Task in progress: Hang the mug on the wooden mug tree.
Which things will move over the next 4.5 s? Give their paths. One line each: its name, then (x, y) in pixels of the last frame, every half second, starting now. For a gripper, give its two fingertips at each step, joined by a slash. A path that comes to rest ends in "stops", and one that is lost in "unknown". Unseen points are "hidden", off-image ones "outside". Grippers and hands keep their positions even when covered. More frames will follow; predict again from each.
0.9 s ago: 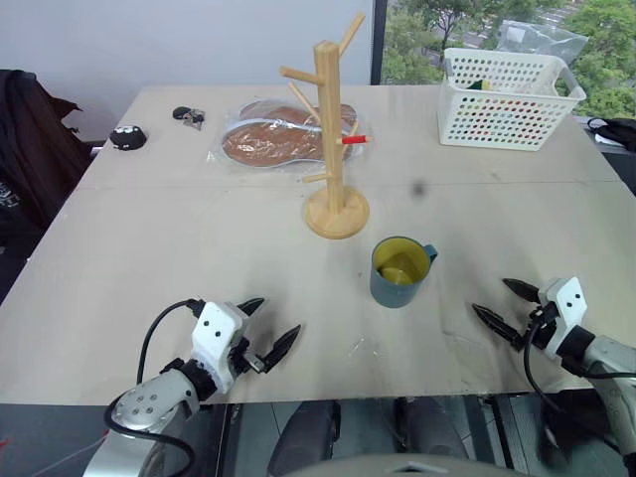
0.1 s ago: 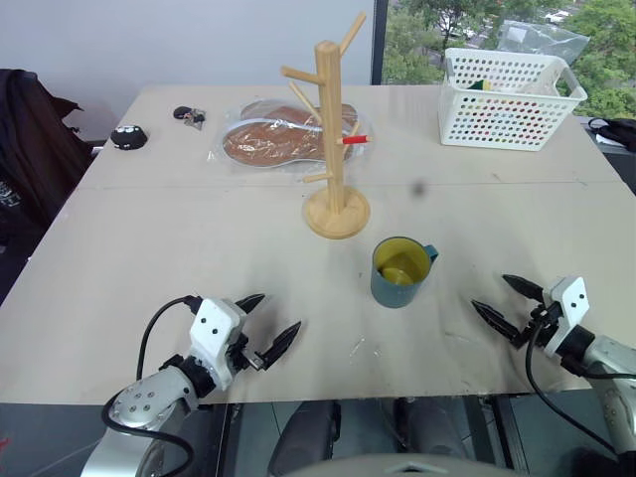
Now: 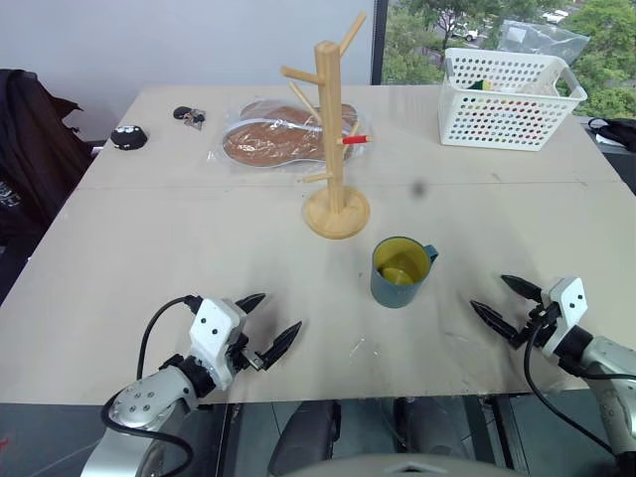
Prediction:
blue mug with yellow interior: (400, 271) (397, 272) (401, 271) (419, 264) (417, 211) (397, 172) (378, 171) (365, 161) (353, 174) (361, 178)
left gripper: (265, 293)/(302, 321) (301, 278)/(329, 322) (314, 275)/(339, 324) (313, 268)/(341, 316) (274, 200)/(321, 237) (258, 169)/(316, 192) (267, 180)/(322, 200) (269, 181)/(324, 201) (272, 178)/(326, 200) (272, 253)/(315, 273)
right gripper: (500, 275)/(469, 300) (459, 252)/(430, 278) (435, 247)/(420, 263) (442, 243)/(436, 252) (433, 179)/(431, 188) (405, 129)/(404, 139) (378, 128)/(378, 138) (364, 118)/(365, 127) (386, 91)/(383, 139) (439, 214)/(425, 250)

